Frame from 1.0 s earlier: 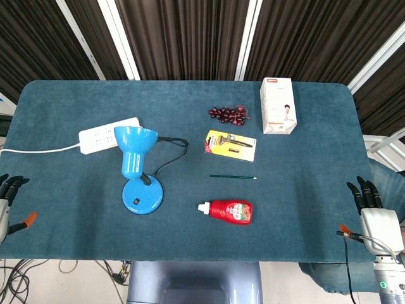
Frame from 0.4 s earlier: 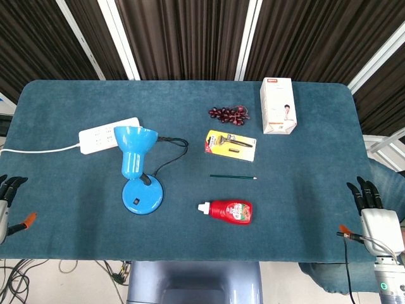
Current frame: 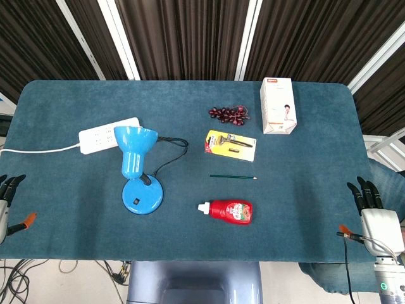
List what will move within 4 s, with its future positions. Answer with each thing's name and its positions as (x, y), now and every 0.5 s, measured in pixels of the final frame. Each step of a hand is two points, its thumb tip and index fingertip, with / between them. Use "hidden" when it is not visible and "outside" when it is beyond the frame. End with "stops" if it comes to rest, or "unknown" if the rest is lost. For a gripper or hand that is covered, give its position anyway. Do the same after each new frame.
left robot hand: (35, 213)/(25, 175) (50, 207)/(52, 175) (87, 208)/(97, 182) (104, 217)/(116, 192) (116, 220)/(129, 197) (121, 224)/(136, 200) (122, 222)/(137, 201) (120, 216)/(132, 194) (73, 215)/(75, 183)

